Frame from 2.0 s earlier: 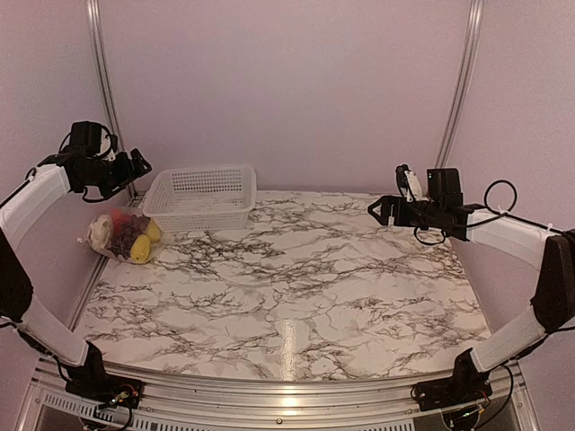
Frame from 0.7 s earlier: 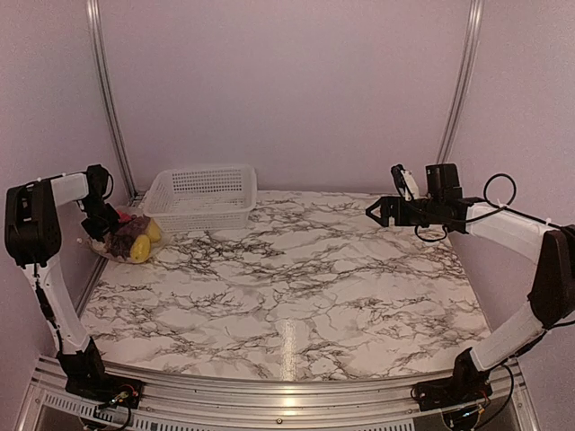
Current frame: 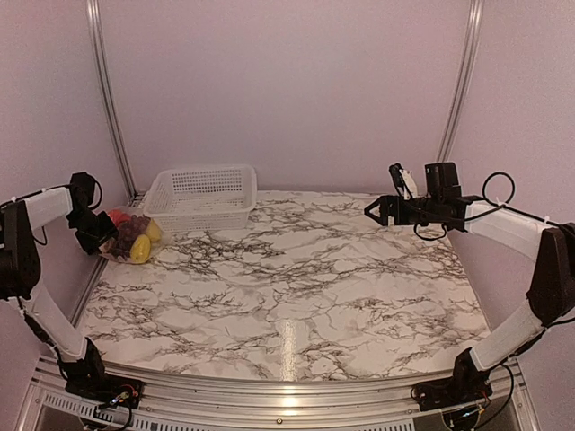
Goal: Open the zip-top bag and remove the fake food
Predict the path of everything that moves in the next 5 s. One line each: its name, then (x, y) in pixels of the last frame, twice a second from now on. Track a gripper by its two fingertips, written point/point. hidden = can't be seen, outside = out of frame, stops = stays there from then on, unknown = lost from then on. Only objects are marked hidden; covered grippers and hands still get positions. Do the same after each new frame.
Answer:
clear zip-top bag of fake food: (124, 236) (124, 236) (123, 237) (126, 251) (136, 282) (200, 295) (248, 295) (261, 295) (261, 295) (263, 292) (265, 281)
white fake cauliflower: (101, 236) (101, 235) (102, 235) (104, 250) (113, 286) (184, 307) (230, 304) (242, 304) (242, 304) (244, 302) (256, 294)
robot's left gripper: (101, 251)/(116, 239) (127, 241)/(157, 230) (134, 249)/(141, 248) (118, 256)/(118, 256) (137, 280)/(137, 280) (272, 276)/(272, 276) (293, 265)/(317, 274) (190, 290)/(212, 284) (194, 309)/(210, 299) (205, 310)/(208, 308) (216, 276)/(216, 276)
robot's right gripper: (366, 212)/(388, 211) (364, 210)/(386, 210) (364, 211)/(386, 211) (364, 213)/(386, 213) (361, 216)/(381, 217) (360, 216)/(381, 217) (360, 219)/(380, 218) (311, 217)/(329, 207) (273, 258)/(289, 244) (281, 276)/(296, 261) (276, 247)/(293, 232)

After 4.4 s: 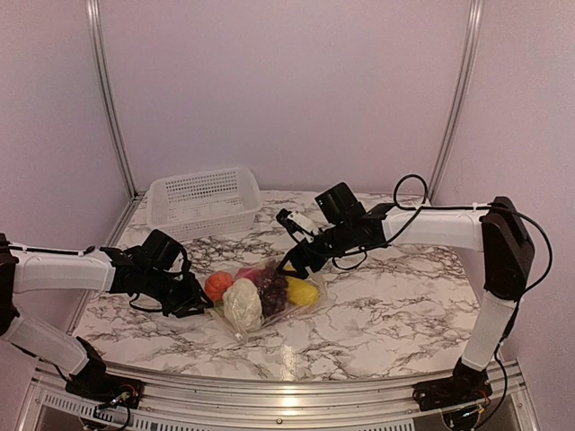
clear zip-top bag of fake food: (262, 295) (265, 283) (267, 271) (266, 264) (252, 249) (254, 260) (262, 269) (270, 271) (274, 270) stops
white fake cauliflower: (242, 304) (254, 295) (266, 287) (272, 284) (256, 271) (244, 277) (248, 281) (258, 283) stops
robot's left gripper: (204, 310)/(212, 305) (212, 290)/(212, 290) (241, 230)/(241, 230) (266, 215)/(266, 215) (249, 201)/(249, 202) (242, 215)/(242, 215) (243, 199)/(243, 199) (260, 223)/(260, 223) (259, 206)/(263, 223) (164, 208)/(184, 228) (198, 225)/(214, 240)
robot's right gripper: (279, 272)/(294, 257) (279, 261)/(296, 246) (292, 195)/(309, 176) (322, 183)/(334, 152) (314, 198)/(321, 164) (313, 196)/(320, 162) (310, 204)/(313, 172) (302, 224)/(306, 203) (303, 218)/(303, 218) (307, 217)/(307, 217) (315, 219)/(315, 219)

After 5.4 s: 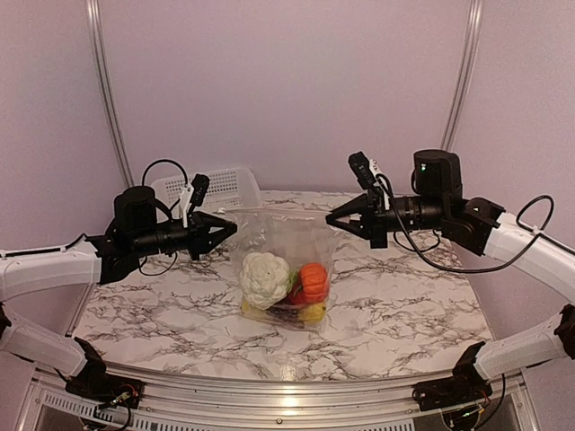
clear zip-top bag of fake food: (283, 268) (262, 245) (254, 250) (255, 251) (255, 250) (255, 250) (255, 250) (254, 251) (250, 246) (247, 241) (251, 242)
white fake cauliflower: (266, 280) (237, 254) (228, 253) (230, 253) (230, 254) (229, 255) (229, 256) (230, 260) (227, 257) (225, 252) (227, 251)
robot's left gripper: (235, 226)/(236, 228) (230, 197)/(230, 197) (231, 204)/(231, 204) (234, 203)/(234, 204) (238, 203)/(238, 203) (238, 204)/(238, 204) (231, 194)/(234, 199) (231, 196)/(231, 196) (220, 194)/(220, 194) (206, 184)/(206, 184) (211, 184)/(211, 184)
robot's right gripper: (327, 219)/(327, 219) (332, 209)/(337, 196) (269, 195)/(276, 177) (243, 202)/(250, 186) (236, 190)/(241, 178) (238, 187)/(239, 187) (236, 190)/(236, 189) (239, 195)/(239, 194) (264, 208)/(264, 207) (305, 224)/(305, 223) (318, 241)/(320, 237)

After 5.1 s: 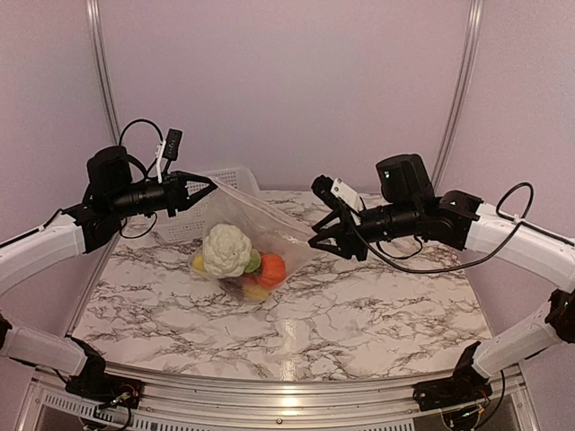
clear zip-top bag of fake food: (252, 242) (257, 247) (255, 244) (257, 245) (255, 244) (254, 243) (255, 246) (256, 248) (256, 247) (256, 244) (269, 240)
white fake cauliflower: (228, 251) (234, 255) (234, 257) (234, 257) (234, 258) (234, 258) (233, 258) (233, 258) (233, 258) (234, 258) (248, 256)
robot's left gripper: (217, 184)/(217, 184) (227, 189)/(227, 189) (227, 190)/(227, 190) (226, 190)/(226, 190) stops
robot's right gripper: (311, 243)/(315, 232) (271, 200)/(277, 188) (270, 211)/(275, 204) (268, 210)/(275, 198) (272, 207)/(276, 200) (283, 218)/(289, 208) (280, 201)/(289, 187) (261, 202)/(269, 187) (259, 210)/(264, 200) (270, 199)/(273, 194) (278, 206)/(278, 206)

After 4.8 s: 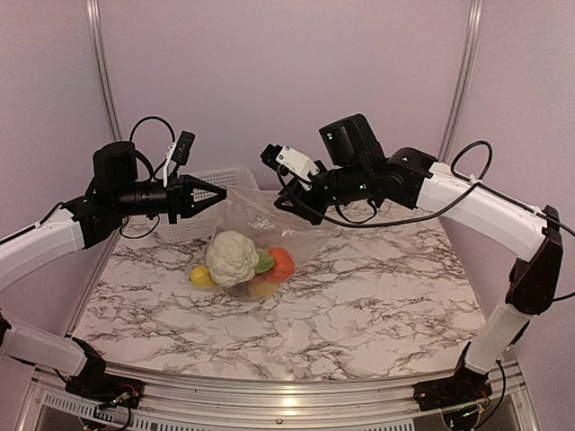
clear zip-top bag of fake food: (256, 242) (284, 236) (301, 235) (301, 242) (302, 248) (302, 252) (301, 253) (298, 257) (295, 262) (298, 264) (304, 266)
white fake cauliflower: (234, 259) (264, 253) (283, 250) (287, 251) (291, 252) (293, 254) (293, 254) (290, 255) (287, 256) stops
robot's left gripper: (226, 194)/(226, 194) (225, 177)/(229, 181) (205, 166)/(226, 161) (207, 191)/(228, 177) (227, 233)/(240, 221) (246, 244)/(254, 237) (258, 234)/(258, 234) (228, 244)/(228, 244) (227, 230)/(237, 225) (260, 257)/(266, 253) (264, 266)/(285, 252)
robot's right gripper: (276, 205)/(281, 198) (280, 196)/(280, 196) (332, 163)/(332, 163) (350, 170)/(350, 170) (277, 200)/(277, 200) (269, 200)/(269, 200) (274, 204)/(274, 204) (286, 216)/(286, 216) (269, 219)/(269, 219) (266, 221)/(266, 221) (263, 222)/(263, 222)

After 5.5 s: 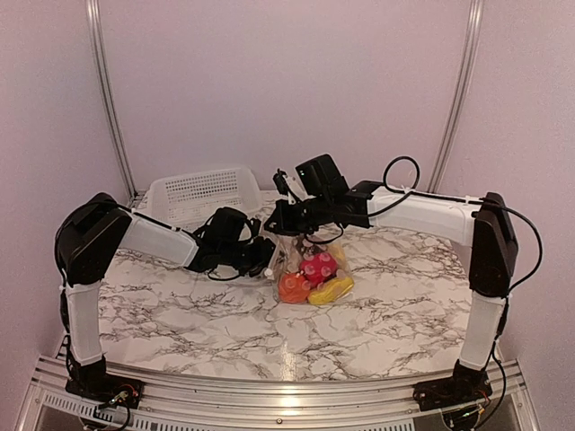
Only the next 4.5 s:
clear zip-top bag of fake food: (309, 267) (304, 265) (297, 264) (290, 267) stops
white fake cauliflower: (287, 259) (278, 256) (265, 254) (226, 251) (208, 204) (211, 182) (227, 196) (223, 200) stops
robot's left gripper: (275, 266)/(286, 258) (267, 251)/(276, 245) (252, 251)/(260, 245) (217, 254)/(225, 249) (173, 199)/(181, 193) (205, 185)/(211, 180) (219, 200)/(224, 195) (206, 200)/(220, 186) (174, 172)/(192, 158) (177, 248)/(191, 240)
robot's right gripper: (266, 227)/(266, 227) (275, 222)/(288, 224) (304, 234)/(320, 238) (315, 253)/(332, 256) (321, 245)/(338, 248) (338, 225)/(355, 230) (340, 230)/(357, 236) (342, 240)/(359, 245) (340, 249)/(356, 256) (337, 264)/(342, 266)

